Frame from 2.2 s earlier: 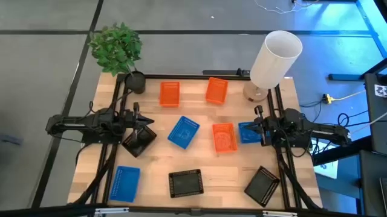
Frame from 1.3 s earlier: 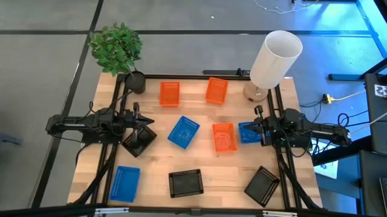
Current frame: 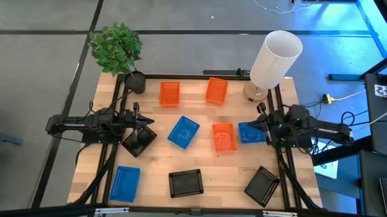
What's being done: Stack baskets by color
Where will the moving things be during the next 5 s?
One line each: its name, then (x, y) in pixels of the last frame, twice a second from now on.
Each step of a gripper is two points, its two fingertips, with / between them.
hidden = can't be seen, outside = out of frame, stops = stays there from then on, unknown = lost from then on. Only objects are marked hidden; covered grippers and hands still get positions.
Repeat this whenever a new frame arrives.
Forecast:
orange basket: (224, 137) (224, 137) (224, 137) (224, 137) (224, 137) (224, 137) (224, 138) (223, 110) (221, 83) (220, 89) (218, 93)
robot's left gripper: (154, 121)/(154, 121) (154, 121)/(154, 121) (154, 121)/(154, 121) (154, 118)/(154, 118) (151, 113)/(151, 113) (154, 114)/(154, 114) stops
robot's right gripper: (247, 125)/(247, 125) (242, 112)/(242, 112) (230, 116)/(230, 114) (224, 121)/(224, 114) (223, 127)/(222, 120) (223, 131)/(222, 124) (219, 127)/(219, 127) (214, 102)/(214, 101) (222, 73)/(222, 73) (219, 80)/(219, 80) (219, 81)/(219, 78)

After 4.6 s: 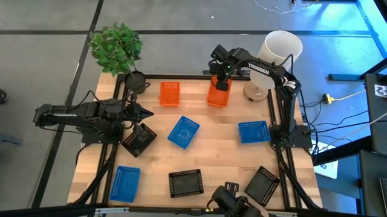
orange basket: (169, 94) (169, 94) (169, 94) (169, 94) (169, 94) (169, 94) (169, 94) (170, 94) (170, 91) (175, 87) (203, 83)
robot's left gripper: (154, 114)/(154, 114) (154, 114)/(154, 114) (154, 114)/(154, 114) (154, 113)/(154, 113) (153, 105)/(153, 105) stops
robot's right gripper: (218, 80)/(218, 80) (219, 81)/(219, 78) (204, 83)/(204, 79) (179, 96)/(178, 91) (172, 101)/(171, 96) (173, 106)/(173, 102) (174, 107)/(174, 102) (174, 106)/(175, 102) (175, 103)/(175, 103) (179, 94)/(179, 94) (207, 91)/(207, 90)

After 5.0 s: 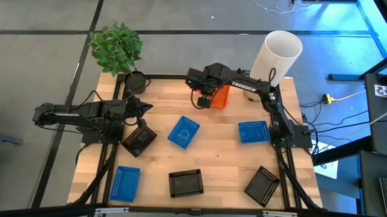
orange basket: (218, 95) (217, 95) (215, 94) (213, 94) (212, 94) (212, 94) (211, 94) (205, 89) (200, 87) (198, 87) (193, 87)
orange basket: (218, 96) (217, 95) (215, 95) (213, 94) (212, 95) (212, 95) (211, 95) (205, 90) (200, 87) (198, 87) (193, 87)
orange basket: (203, 83) (209, 87) (212, 90) (211, 92) (211, 93) (211, 93) (211, 93) (204, 88) (199, 86) (197, 86) (192, 86)
robot's right gripper: (207, 91)/(207, 90) (214, 96)/(214, 96) (211, 97)/(211, 97) (208, 97)/(209, 96) (210, 96)/(211, 92) (225, 93)/(225, 93) (221, 106)/(221, 106) (214, 97)/(214, 97) (215, 92)/(215, 92) (211, 86)/(211, 86) (200, 85)/(200, 85)

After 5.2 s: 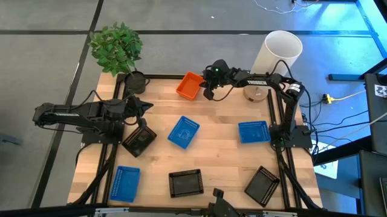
robot's left gripper: (153, 104)/(153, 104) (153, 104)/(153, 104) (153, 104)/(153, 104) (155, 108)/(156, 111) (145, 119)/(145, 122) (126, 145)/(125, 148) (131, 159)/(130, 162) (128, 165)/(127, 168) (128, 167)/(127, 170) (129, 165)/(128, 169) (130, 168)/(130, 169)
robot's right gripper: (200, 85)/(200, 85) (207, 100)/(207, 100) (208, 112)/(208, 112) (208, 113)/(208, 111) (208, 113)/(208, 111) (208, 113)/(208, 111) (208, 121)/(208, 120) stops

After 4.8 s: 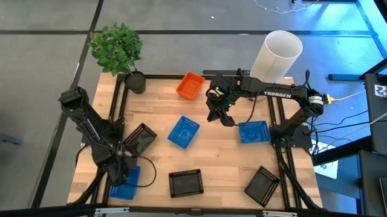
blue basket: (125, 181) (129, 184) (138, 158) (151, 143) (167, 136) (180, 130) stops
robot's left gripper: (129, 166)/(128, 168) (133, 169)/(133, 169) (140, 141)/(140, 141) (165, 114)/(165, 114) (182, 115)/(182, 115) (188, 116)/(188, 116) stops
robot's right gripper: (208, 122)/(208, 120) (209, 122)/(208, 120) (212, 117)/(212, 116) (219, 115)/(218, 113) (221, 111)/(221, 109) stops

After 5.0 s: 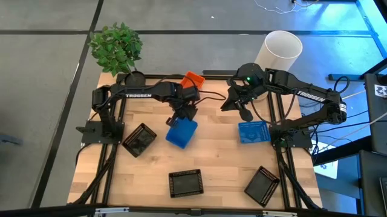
robot's left gripper: (186, 117)/(186, 117) (183, 122)/(183, 122) (187, 121)/(186, 122) (187, 111)/(186, 114) (184, 99)/(184, 103) (172, 86)/(172, 89) (168, 84)/(168, 88) (165, 85)/(166, 89) stops
robot's right gripper: (222, 111)/(221, 109) (222, 111)/(221, 109) (221, 110)/(221, 109) (224, 110)/(223, 109) (246, 115)/(245, 113) (249, 118)/(250, 116) (248, 121)/(248, 121) (245, 123)/(245, 120) (246, 126)/(245, 122) (244, 125)/(243, 121) (239, 124)/(239, 122)

